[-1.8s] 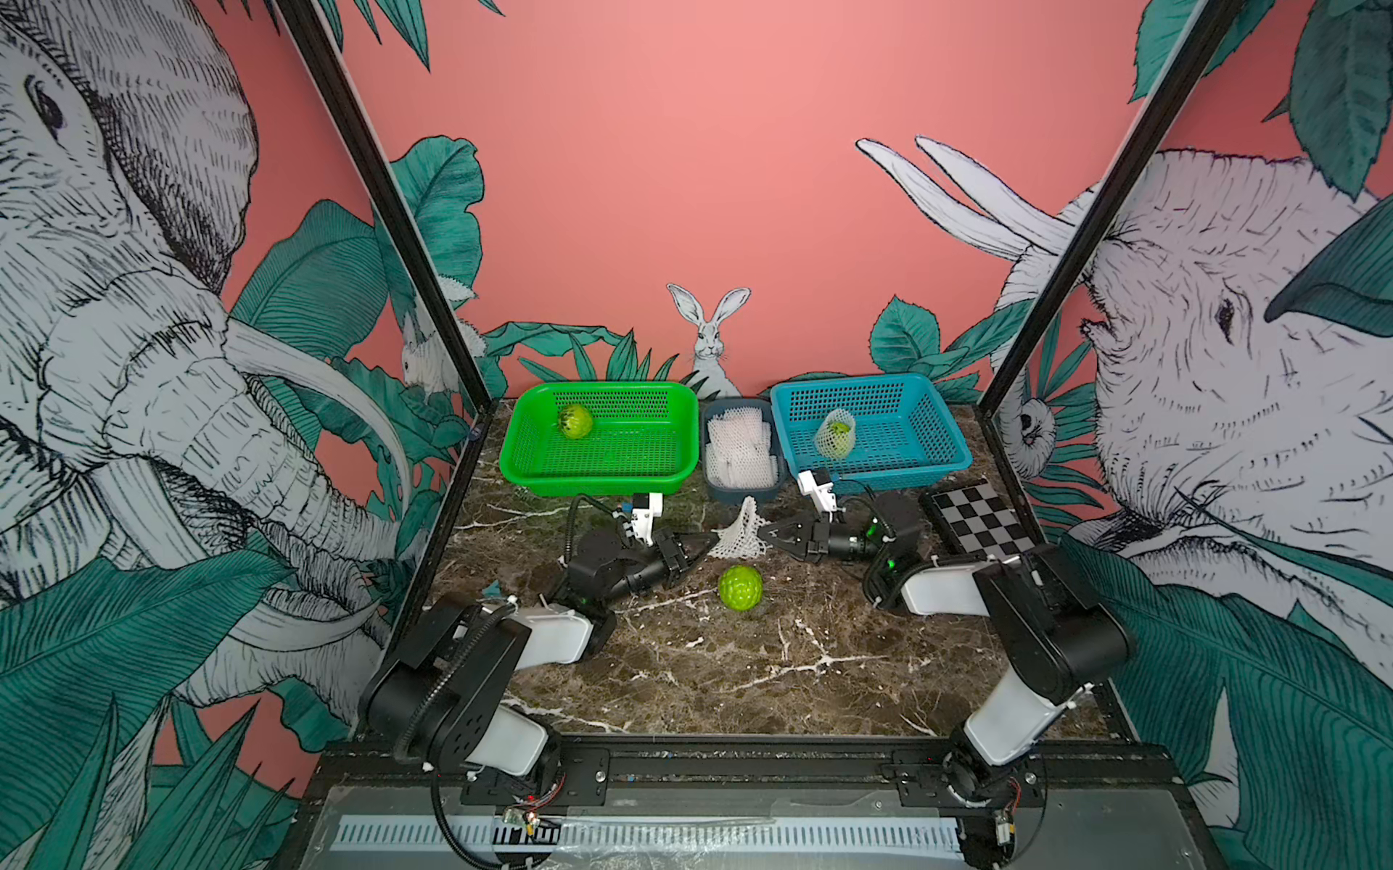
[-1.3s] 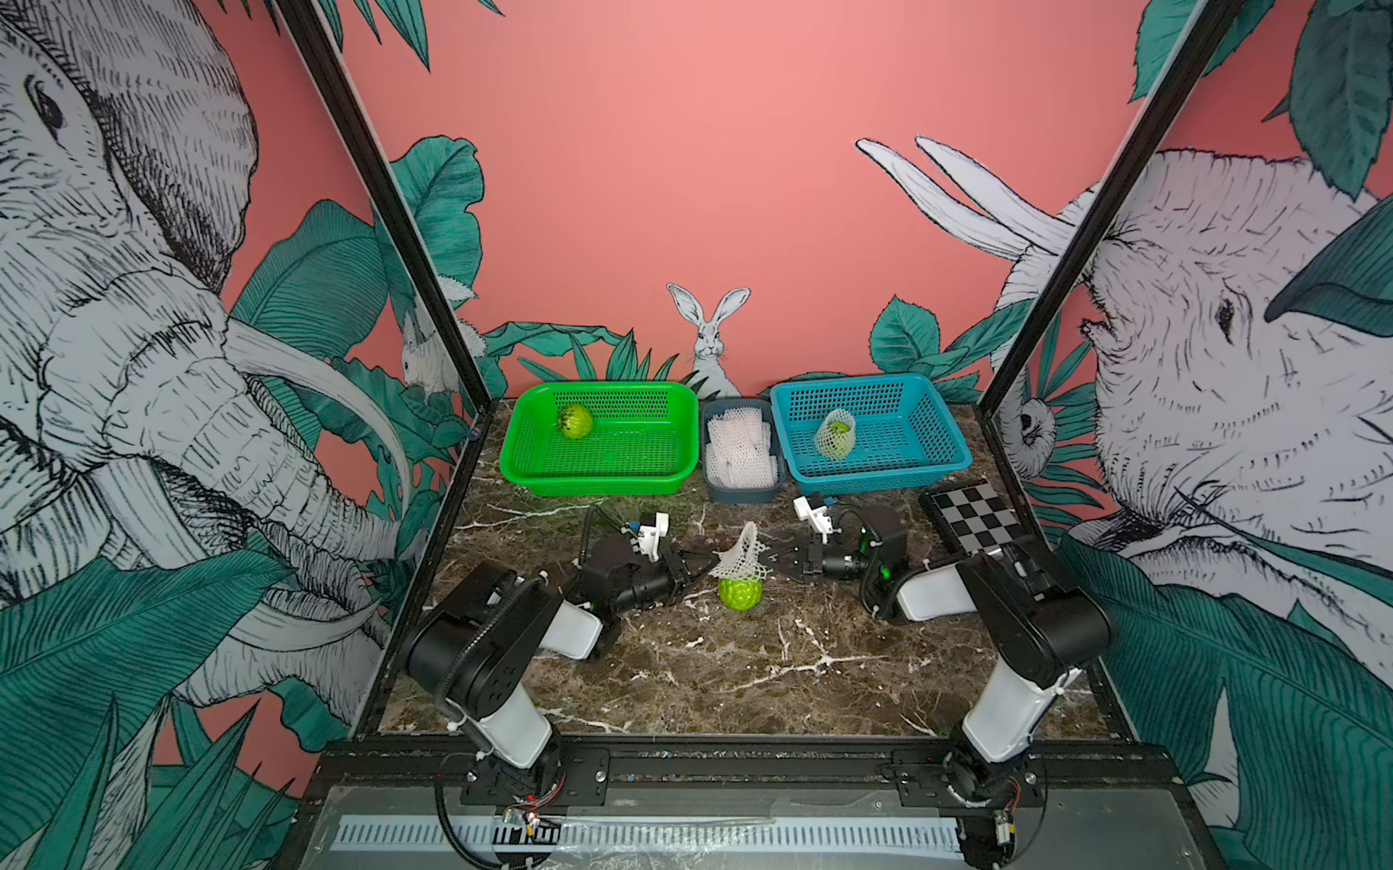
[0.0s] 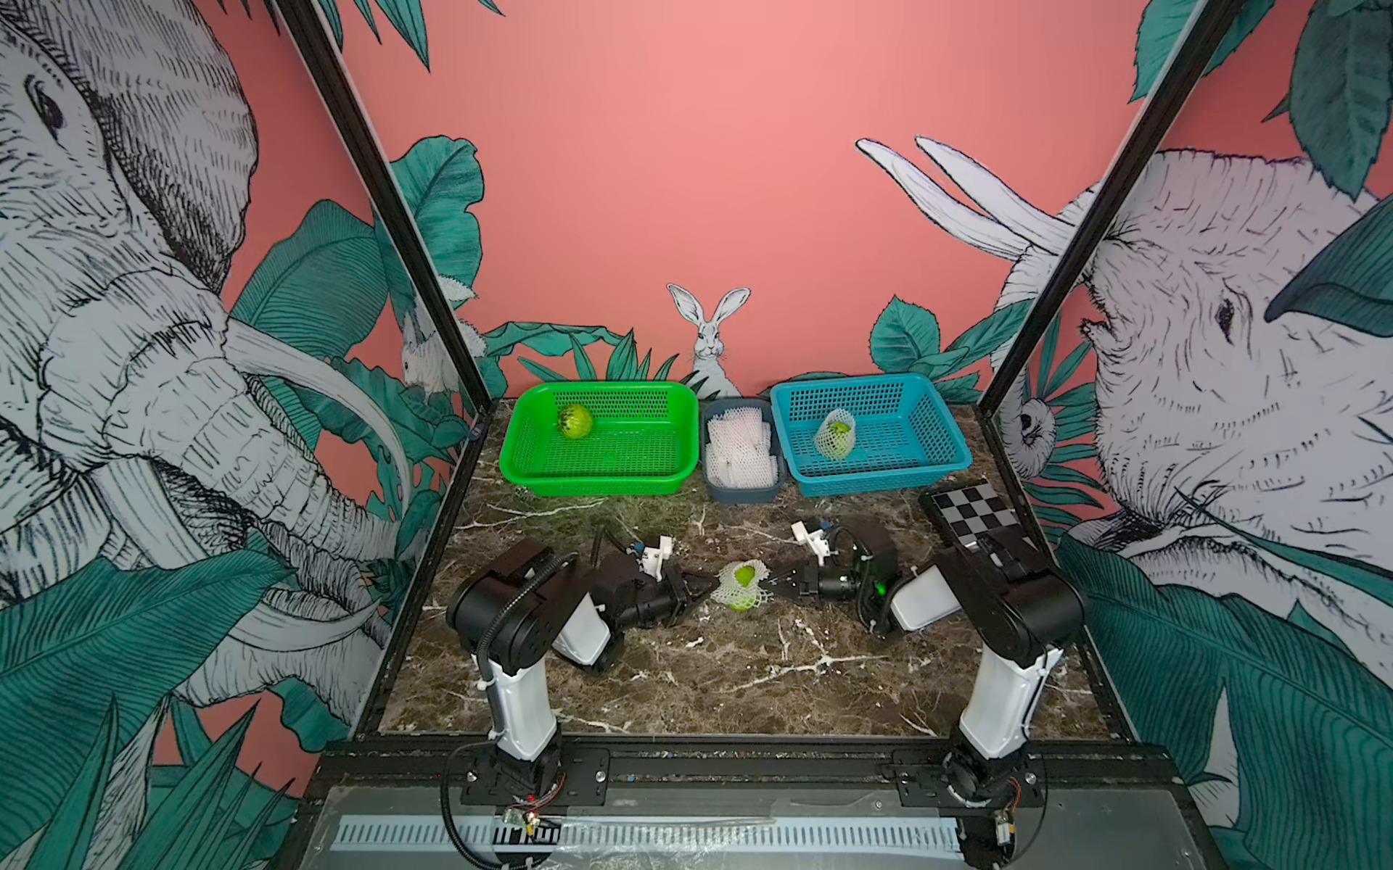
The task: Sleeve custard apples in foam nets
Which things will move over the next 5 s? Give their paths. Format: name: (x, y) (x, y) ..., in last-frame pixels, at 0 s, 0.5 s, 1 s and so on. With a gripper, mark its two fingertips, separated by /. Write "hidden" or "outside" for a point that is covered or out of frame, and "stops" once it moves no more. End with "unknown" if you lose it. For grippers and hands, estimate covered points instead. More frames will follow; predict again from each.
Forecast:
right gripper: (766, 576)/(766, 585) (768, 576)/(768, 585) (770, 574)/(770, 583) (777, 574)/(777, 583) (779, 572)/(779, 581) (779, 561)/(781, 580) (773, 551)/(777, 573) (746, 562)/(755, 598) (737, 558)/(747, 596) (730, 553)/(741, 586) (725, 546)/(736, 577)

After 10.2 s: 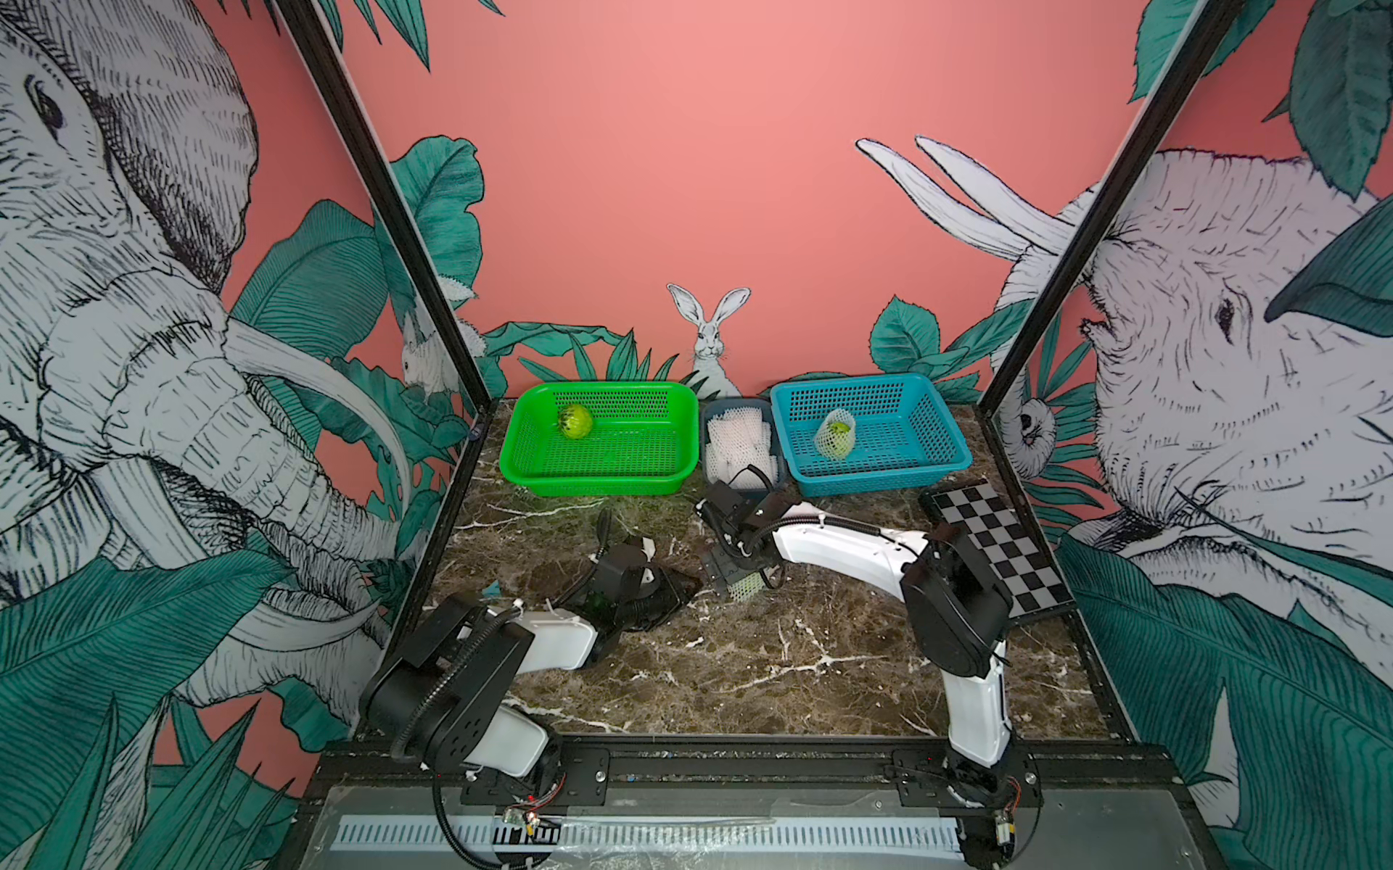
green custard apple: (744, 574) (748, 574) (749, 574) (749, 574) (746, 573) (744, 573) (744, 575) (744, 576) (755, 521) (770, 471) (795, 437)
white foam net: (744, 576) (748, 576) (749, 576) (747, 576) (744, 575) (743, 575) (744, 577) (744, 579) (753, 523) (766, 474) (790, 439)
left gripper: (703, 581)/(703, 587) (703, 581)/(703, 587) (705, 581)/(705, 589) (705, 581)/(705, 589) (705, 583)/(705, 591) (705, 585)/(705, 591) (704, 584)/(704, 590) (703, 583)/(703, 589) (702, 549)/(702, 560) (708, 509)/(707, 522) (725, 475)/(723, 486)
right gripper: (707, 557)/(727, 585) (714, 543)/(733, 574) (716, 548)/(730, 582) (716, 552)/(729, 587) (721, 546)/(736, 581) (723, 544)/(738, 578) (721, 548)/(735, 582) (718, 552)/(731, 585) (739, 509)/(757, 537) (761, 469)/(782, 490) (790, 438)/(808, 454)

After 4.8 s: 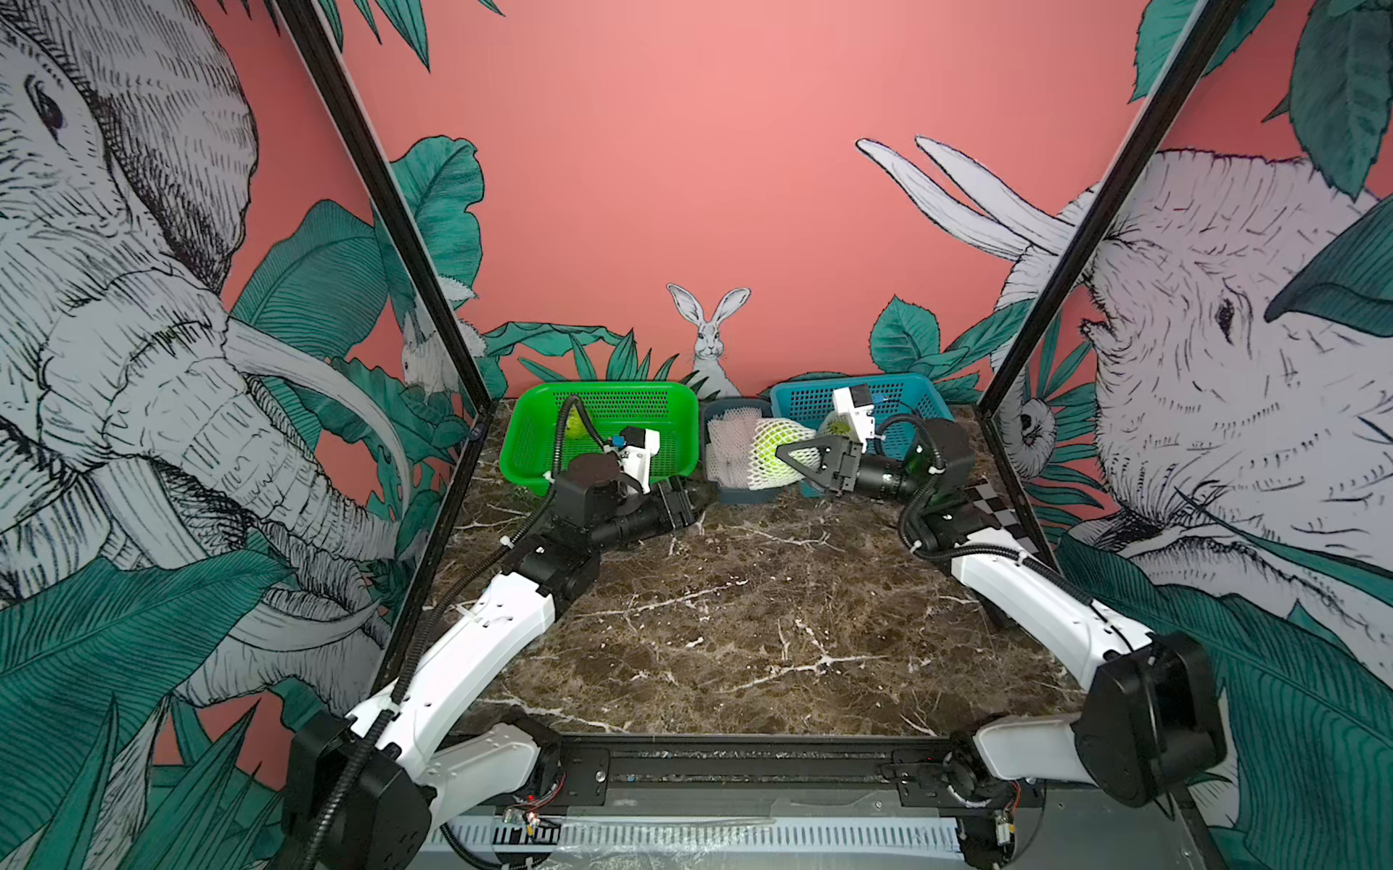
green custard apple: (781, 450) (810, 422) (848, 397) (888, 418) hidden (892, 439) hidden hidden hidden hidden (897, 446)
white foam net: (777, 452) (805, 424) (843, 399) (883, 420) hidden (890, 442) hidden hidden hidden hidden (897, 444)
left gripper: (718, 483)/(716, 496) (734, 465)/(731, 474) (735, 465)/(733, 474) (736, 471)/(734, 480) (734, 478)/(731, 487) (734, 481)/(731, 489) (731, 481)/(729, 491) (703, 457)/(706, 474) (672, 432)/(682, 456) (642, 407)/(657, 437) (620, 388)/(633, 421)
right gripper: (775, 450)/(794, 465) (808, 424)/(823, 442) (837, 390)/(855, 413) (876, 401)/(872, 431) (883, 413)/(881, 437) (876, 421)/(879, 449) (869, 424)/(875, 452) (855, 437)/(860, 466) (841, 450)/(845, 481) (827, 463)/(829, 496) (750, 512)/(776, 543)

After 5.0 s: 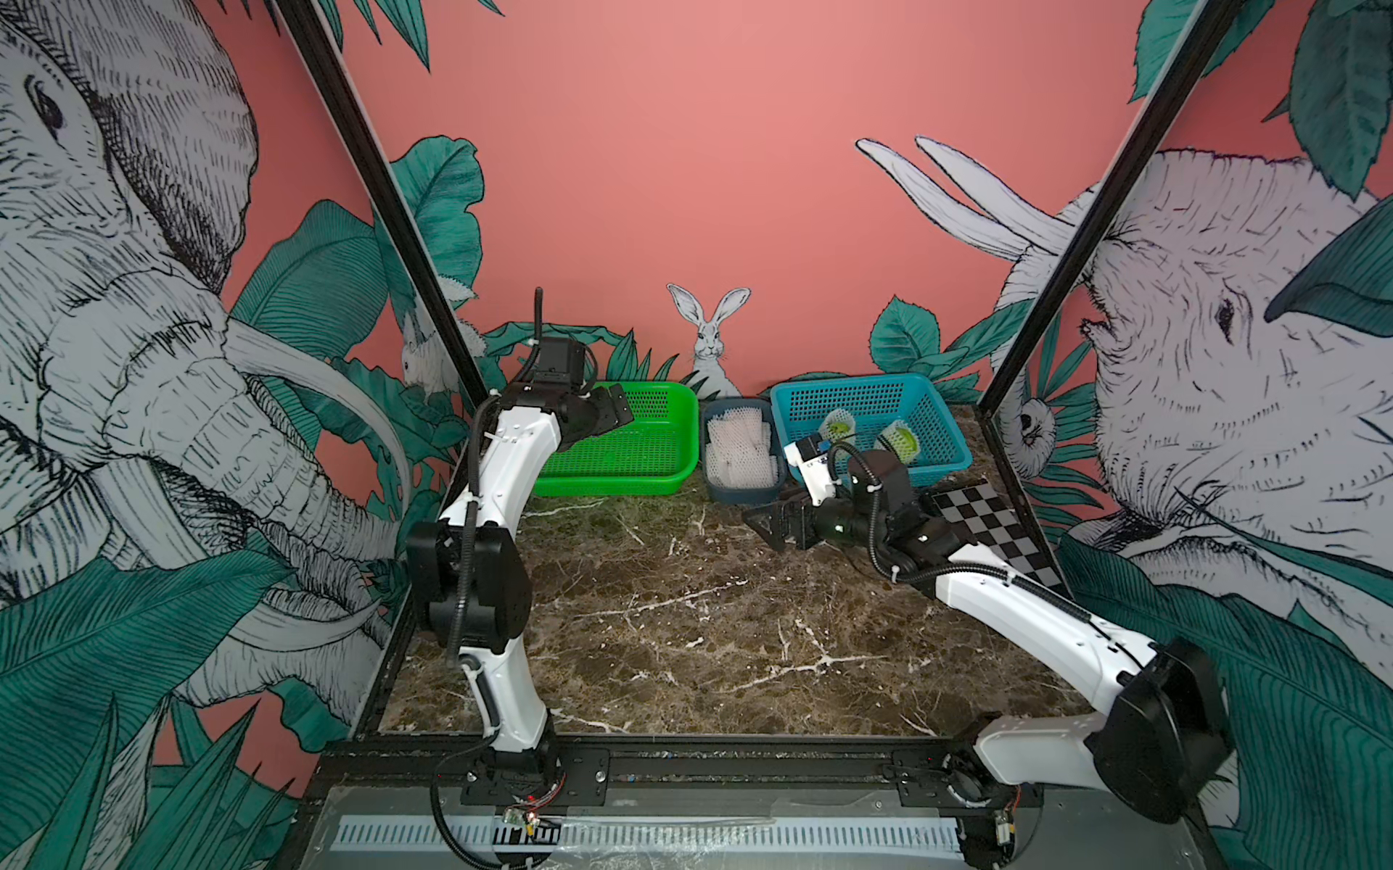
green custard apple: hidden hidden (575, 422) hidden hidden hidden hidden hidden hidden (757, 563) (764, 530)
left gripper: (618, 387)/(631, 420) (605, 398)/(616, 426) (594, 394)/(607, 420) (592, 399)/(604, 423) (592, 400)/(603, 424) (592, 381)/(603, 405) (659, 437)/(668, 470) (727, 533)/(727, 568) (751, 546)/(753, 580) (767, 540)/(769, 565) (772, 511)/(770, 527)
right gripper: (744, 515)/(773, 546) (731, 531)/(764, 565) (731, 533)/(766, 568) (731, 535)/(766, 569) (730, 535)/(766, 570) (751, 537)/(777, 574) (781, 522)/(803, 559) (801, 531)/(821, 568) (797, 537)/(817, 574) (791, 550)/(813, 586) (776, 558)/(804, 596)

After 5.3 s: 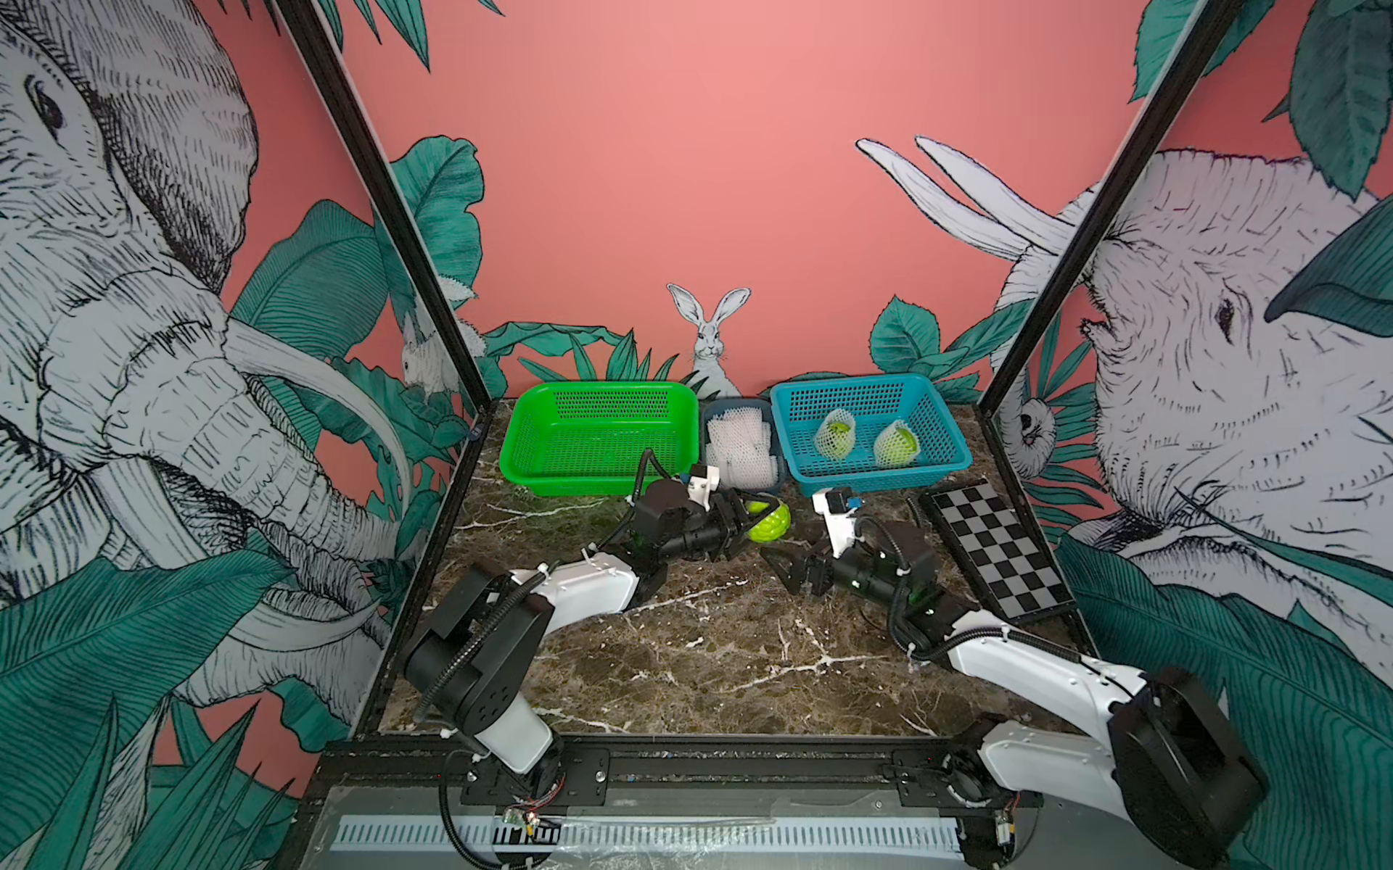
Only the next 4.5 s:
green custard apple: (768, 520) (773, 526) (775, 530) (772, 541) (767, 556) (761, 568) stops
left gripper: (777, 500)/(768, 518) (782, 506)/(771, 522) (777, 510)/(765, 536) (732, 514)/(719, 544) (700, 525)/(690, 553) (695, 538)/(688, 565) (696, 539)/(688, 565) (701, 521)/(693, 549) (720, 466)/(719, 495) (740, 424)/(747, 452)
right gripper: (762, 550)/(792, 592) (754, 543)/(783, 581) (751, 539)/(779, 575) (755, 537)/(774, 573) (752, 550)/(767, 584) (744, 570)/(761, 600) (740, 570)/(757, 601) (750, 558)/(769, 591) (784, 544)/(805, 582) (814, 550)/(834, 594)

